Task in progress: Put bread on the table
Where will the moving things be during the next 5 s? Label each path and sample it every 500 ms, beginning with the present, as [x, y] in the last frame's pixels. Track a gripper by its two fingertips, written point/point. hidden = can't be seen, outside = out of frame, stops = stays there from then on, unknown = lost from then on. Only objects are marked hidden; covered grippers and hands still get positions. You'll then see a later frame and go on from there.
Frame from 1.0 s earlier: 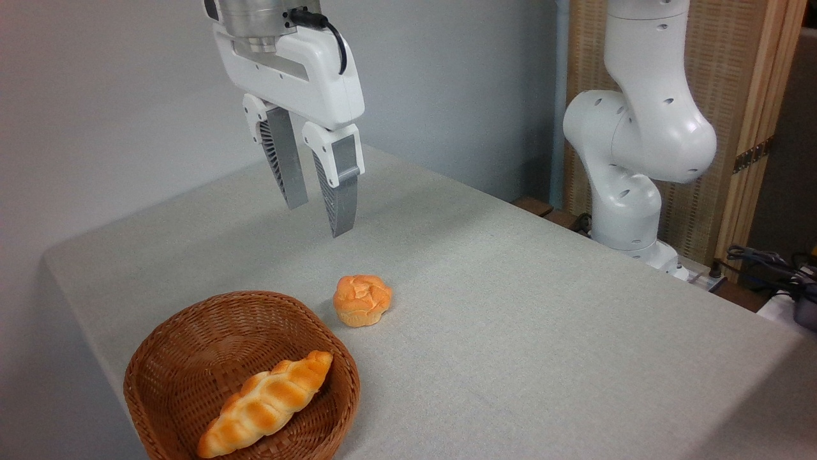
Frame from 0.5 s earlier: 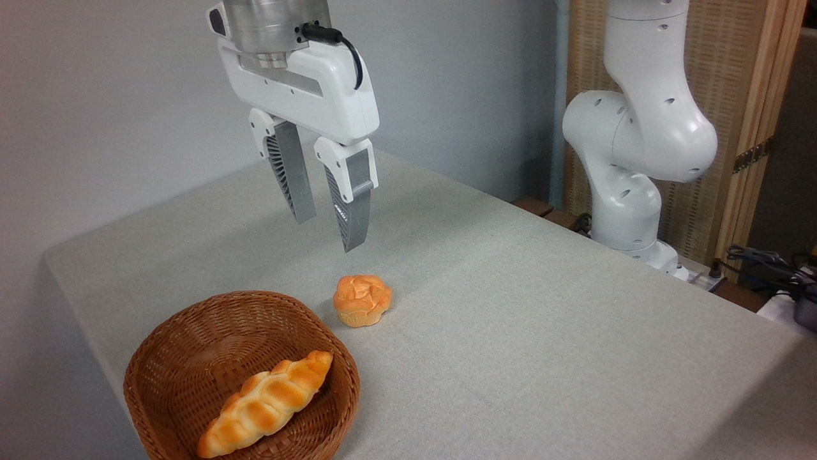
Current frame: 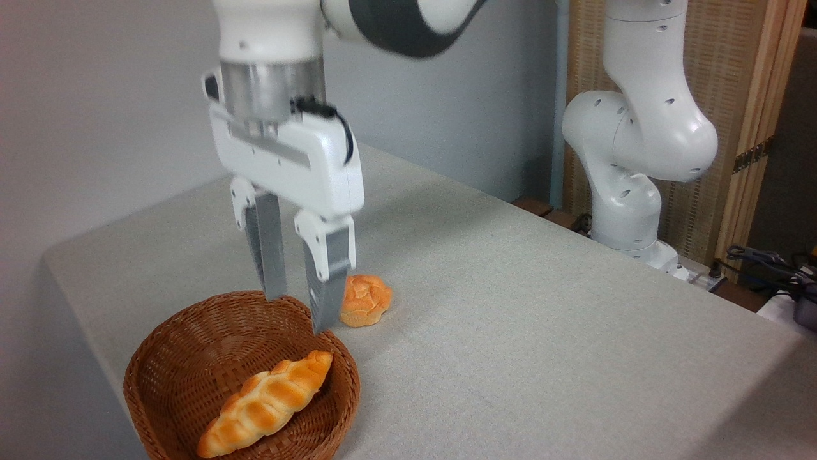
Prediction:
braided bread loaf: [264, 405] [264, 405] [264, 405] [264, 405] [264, 405] [262, 406] [271, 396] [339, 351] [407, 307] [439, 317] [439, 318]
robot gripper: [276, 298]/[324, 330] [262, 363]/[313, 395] [254, 359]/[303, 393] [256, 367]/[301, 402] [259, 377]/[299, 410] [262, 380]/[294, 408] [279, 377]/[295, 389] [344, 330]/[362, 342] [408, 284]/[429, 294] [440, 299]/[460, 310] [440, 300]/[460, 312]

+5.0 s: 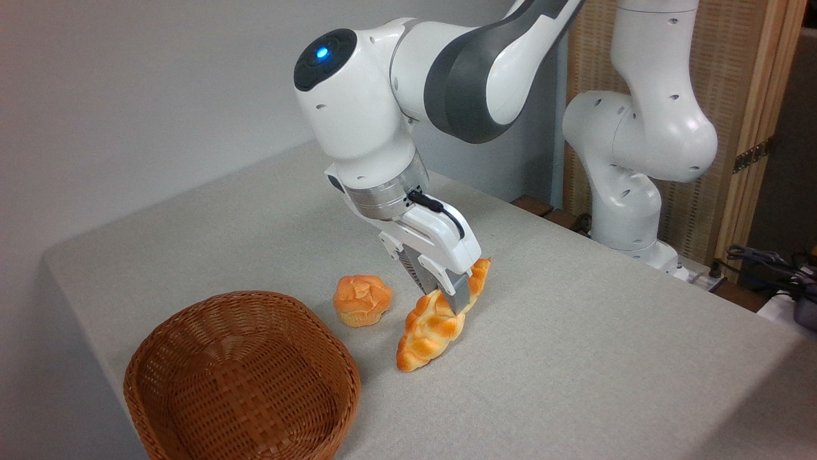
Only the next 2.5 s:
robot gripper: [440, 300]/[460, 312] [392, 264]/[420, 282] [343, 229]/[380, 252] [295, 193]/[341, 222] [296, 199]/[341, 228] [297, 202]/[341, 231]

